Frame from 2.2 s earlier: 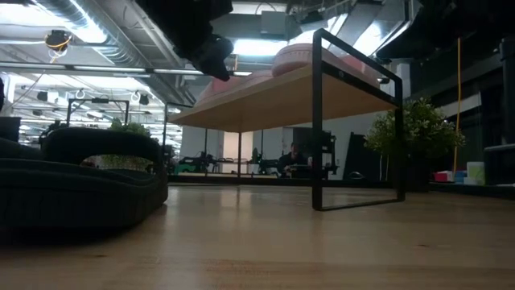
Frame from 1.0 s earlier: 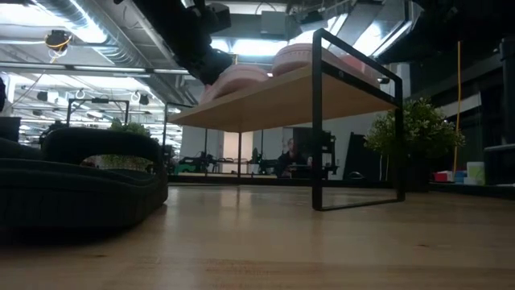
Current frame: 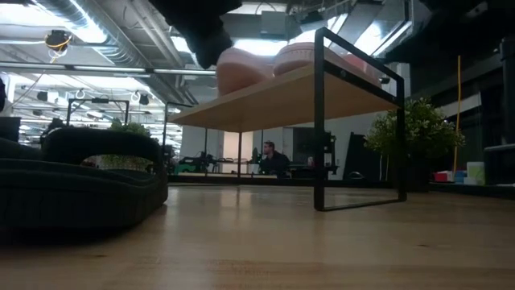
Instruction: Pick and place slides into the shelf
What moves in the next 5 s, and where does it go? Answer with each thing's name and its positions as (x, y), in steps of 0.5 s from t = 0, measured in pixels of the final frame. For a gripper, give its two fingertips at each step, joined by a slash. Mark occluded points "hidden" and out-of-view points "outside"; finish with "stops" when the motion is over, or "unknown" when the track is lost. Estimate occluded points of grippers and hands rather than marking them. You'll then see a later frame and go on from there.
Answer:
pink slide: (243, 77) (243, 75) (244, 66) (248, 63) (254, 68) (258, 72) (258, 71) (257, 69) (257, 69) (257, 73) (256, 74)
pink slide: (327, 68) (327, 68) (327, 68) (329, 68) (335, 68) stops
robot's left gripper: (238, 69)/(238, 69) (248, 71)/(248, 71) (260, 66)/(260, 66) (267, 67)/(267, 67) (275, 73)/(275, 73) (275, 73)/(275, 73) (278, 70)/(278, 70) stops
robot's right gripper: (389, 56)/(389, 56) (412, 23)/(412, 23) stops

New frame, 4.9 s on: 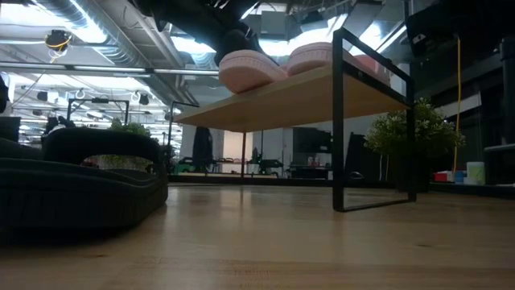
robot's left gripper: (279, 68)/(278, 71) (279, 68)/(278, 71) (281, 67)/(281, 70) (282, 72)/(282, 72) (285, 66)/(285, 67) (287, 68)/(287, 68) (288, 66)/(288, 67) (284, 67)/(285, 72) (285, 64)/(284, 69) (275, 24)/(274, 28) (234, 12)/(232, 11)
robot's right gripper: (411, 20)/(410, 21) (412, 20)/(410, 21) (411, 19)/(410, 20) (411, 19)/(410, 20) (410, 23)/(408, 24) (406, 27)/(405, 28) (409, 23)/(408, 24) (410, 23)/(408, 24) (410, 23)/(409, 24) (409, 20)/(408, 21) outside/(403, 1)

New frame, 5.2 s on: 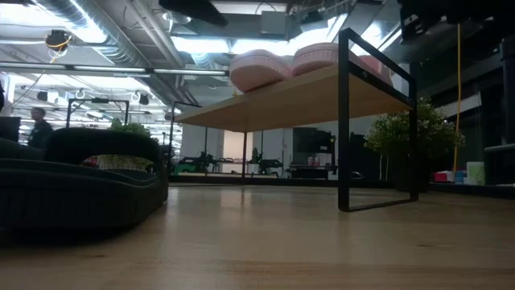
black slide: (80, 180) (80, 180) (80, 180) (80, 180) (80, 180) (80, 180) (80, 180) (80, 180) (80, 180) (80, 180) (82, 170)
robot's left gripper: (226, 24)/(223, 23) (216, 22)/(212, 22) (191, 47)/(185, 44) (149, 29)/(136, 21) (119, 37)/(99, 24) (111, 41)/(91, 27) (88, 25)/(63, 5) (80, 76)/(67, 65) (82, 117)/(76, 116) (80, 131)/(73, 133) (83, 144)/(77, 148)
robot's right gripper: outside outside outside outside outside outside outside outside outside stops

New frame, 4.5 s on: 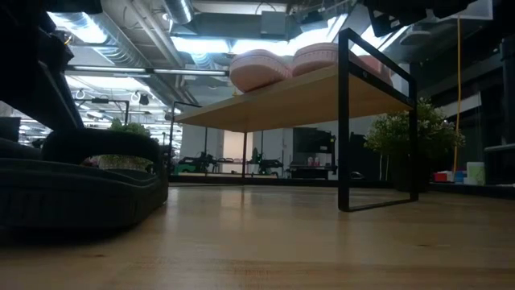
black slide: (80, 180) (82, 170) (80, 164) (80, 149) (92, 106) (125, 33) (166, 10) (209, 26) (216, 45) (218, 60) (215, 77)
robot's left gripper: (80, 131)/(73, 133) (83, 144)/(77, 148) (85, 143)/(78, 149) (92, 140)/(92, 140) (115, 96)/(115, 96) (143, 15)/(143, 15) (164, 7)/(164, 7) (215, 17)/(215, 17) (229, 36)/(229, 36) (234, 55)/(234, 55) (233, 74)/(233, 74)
robot's right gripper: outside outside/(366, 1) outside/(366, 1) outside/(366, 2) (362, 2)/(361, 3) outside outside outside (376, 0)/(376, 0) (357, 6)/(357, 6) (379, 12)/(379, 12)

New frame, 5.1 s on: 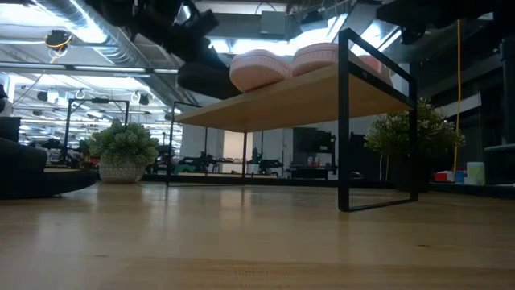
pink slide: (342, 68) (342, 68) (345, 65) (348, 61) (349, 60) stops
black slide: (215, 79) (223, 94) (223, 93) (223, 91) (224, 90) (226, 88) (227, 86) (230, 89) stops
wooden shelf with black metal frame: (299, 113) (299, 113) (301, 112) (305, 110) (307, 109) (307, 109) (307, 109) (310, 108) stops
robot's left gripper: (233, 75)/(233, 75) (245, 91)/(245, 91) (251, 89)/(251, 89) (254, 84)/(254, 84) (254, 83)/(254, 83) (252, 84)/(252, 84) (252, 84)/(252, 84) (256, 91)/(256, 91) (257, 90)/(258, 91) stops

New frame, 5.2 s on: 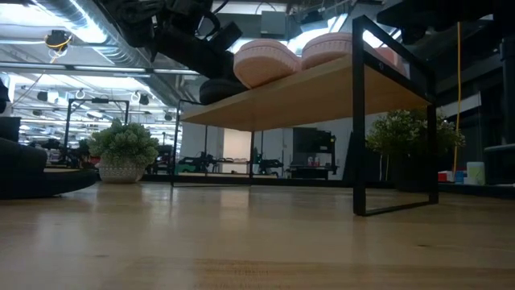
robot's left gripper: (257, 86)/(261, 89) (256, 86)/(260, 90) (252, 79)/(255, 82) (249, 64)/(252, 67) (219, 45)/(218, 47) (195, 54)/(192, 54) (159, 81)/(155, 83) (135, 78)/(131, 78) (146, 58)/(143, 56) (148, 38)/(142, 34) (148, 37)/(142, 34)

